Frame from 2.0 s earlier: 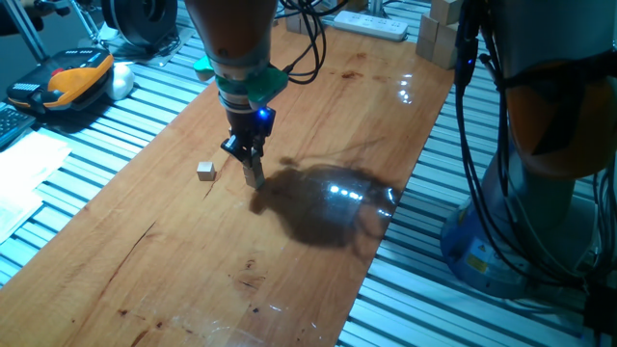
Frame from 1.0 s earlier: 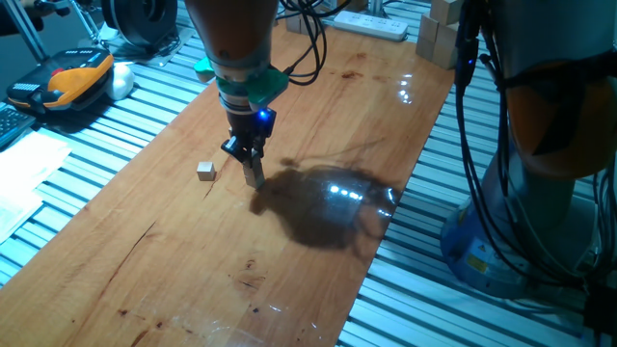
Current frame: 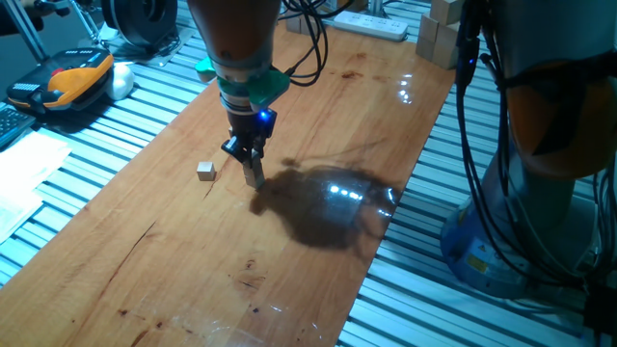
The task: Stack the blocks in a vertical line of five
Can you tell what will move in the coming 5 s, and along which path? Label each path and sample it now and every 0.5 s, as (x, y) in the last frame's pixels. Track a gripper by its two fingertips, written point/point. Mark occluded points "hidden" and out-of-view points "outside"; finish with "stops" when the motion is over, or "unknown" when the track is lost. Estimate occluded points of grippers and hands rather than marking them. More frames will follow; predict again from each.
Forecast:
gripper: (248, 164)/(257, 156) (248, 164)/(257, 156) (249, 164)/(258, 156) (250, 164)/(258, 156) (249, 165)/(259, 157) (245, 167)/(260, 154) (240, 166)/(263, 148) (230, 156)/(254, 137) (219, 146)/(238, 132) (203, 145)/(221, 133) (191, 146)/(211, 135)

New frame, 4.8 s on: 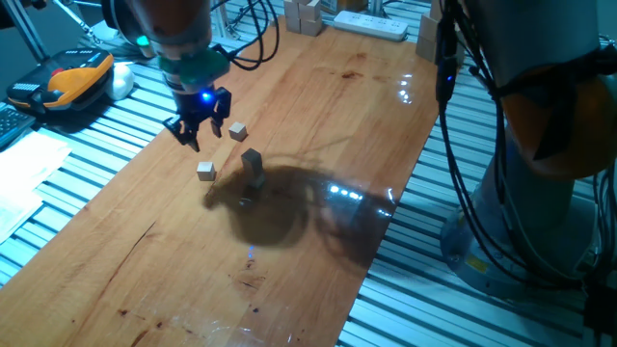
gripper: (195, 146)/(214, 134) (189, 145)/(210, 135) (193, 142)/(206, 138) (193, 142)/(207, 137) (193, 142)/(207, 138) (192, 143)/(206, 141) (196, 143)/(203, 143) (197, 144)/(202, 143) (193, 147)/(206, 145) (189, 149)/(210, 147) (187, 152)/(212, 150)

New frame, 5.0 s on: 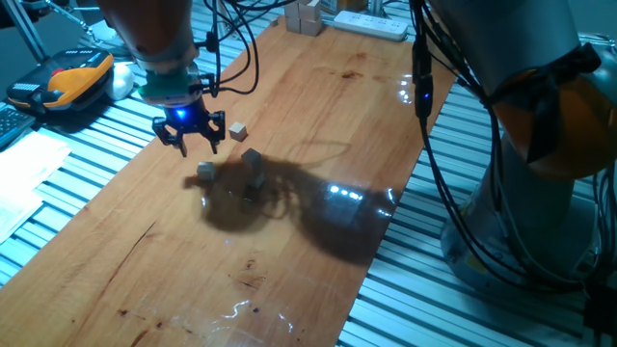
gripper: (187, 152)/(212, 150) (184, 153)/(216, 151) (185, 156)/(216, 154) (186, 160)/(217, 157) (188, 165)/(219, 161) (190, 166)/(221, 162) (195, 167)/(217, 164) (196, 168)/(218, 165) (196, 168)/(218, 165) (201, 168)/(214, 166) (198, 163)/(211, 162)

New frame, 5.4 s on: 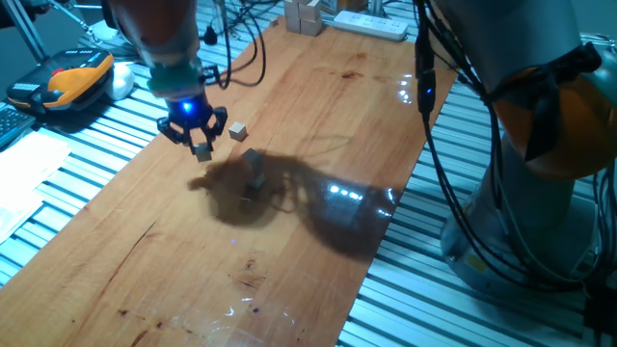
small wooden cube: (202, 152) (208, 146) (213, 140) (219, 135) (225, 137) (230, 139) (234, 141) (236, 141) (240, 142) (246, 145) (248, 146)
gripper: (195, 150)/(209, 148) (197, 140)/(210, 136) (204, 133)/(216, 127) (213, 136)/(224, 129) (217, 136)/(228, 129) (223, 137)/(233, 129) (228, 141)/(238, 133) (230, 141)/(239, 132) (235, 143)/(244, 135) (240, 147)/(249, 139) (241, 147)/(251, 139)

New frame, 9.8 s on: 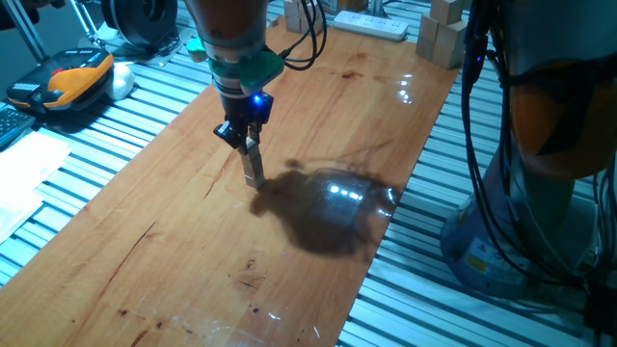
gripper: (244, 150)/(254, 142) (244, 150)/(254, 142) (244, 150)/(254, 142) (244, 150)/(254, 142) (244, 151)/(254, 143) (242, 152)/(256, 141) (239, 151)/(258, 136) (231, 138)/(255, 120) (222, 125)/(239, 112) (215, 122)/(231, 109) (212, 122)/(227, 110)

